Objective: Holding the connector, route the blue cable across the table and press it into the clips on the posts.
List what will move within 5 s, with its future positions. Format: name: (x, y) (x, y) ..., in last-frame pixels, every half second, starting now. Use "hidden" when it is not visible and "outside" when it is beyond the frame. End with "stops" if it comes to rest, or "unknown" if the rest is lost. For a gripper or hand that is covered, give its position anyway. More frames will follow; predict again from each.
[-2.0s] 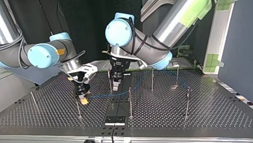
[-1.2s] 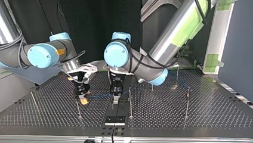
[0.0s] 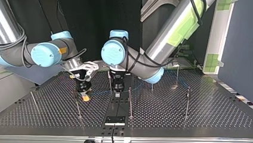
blue cable with connector: (142, 80) (143, 79) (141, 77) (141, 76) (142, 75) (141, 75) (141, 76) (138, 77) stops
robot's left gripper: (118, 96) (119, 85) (118, 76) (120, 66) (118, 64) (117, 67) (119, 70) (118, 77) (119, 83) (120, 79) (117, 72)
robot's right gripper: (89, 95) (92, 89) (94, 79) (96, 72) (96, 67) (95, 67) (92, 69) (89, 72) (85, 75) (85, 75) (82, 74)

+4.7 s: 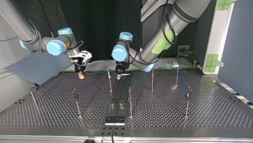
robot's left gripper: (119, 77) (115, 69) (103, 62) (101, 61) (98, 68) (97, 70) (98, 73) (99, 73) (98, 73) (96, 74) (90, 78)
robot's right gripper: (84, 75) (81, 74) (78, 73) (76, 73) (77, 73) (77, 73) (77, 73) (77, 73) (79, 73) (77, 78) (69, 84)

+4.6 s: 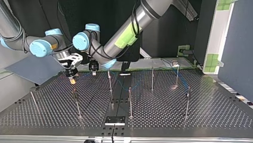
blue cable with connector: (135, 78) (133, 79) (131, 80) (130, 80) stops
robot's left gripper: (94, 75) (89, 78) (88, 79) (87, 87) (85, 92) (88, 96) (90, 100) (91, 94) (91, 89) (84, 84) (90, 87)
robot's right gripper: (75, 80) (67, 85) (61, 88) (59, 91) (56, 92) (53, 93) stops

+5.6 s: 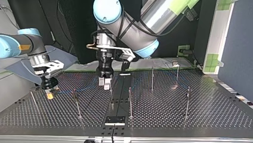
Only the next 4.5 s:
robot's left gripper: (104, 86) (106, 71) (112, 58) (119, 47) (124, 40) stops

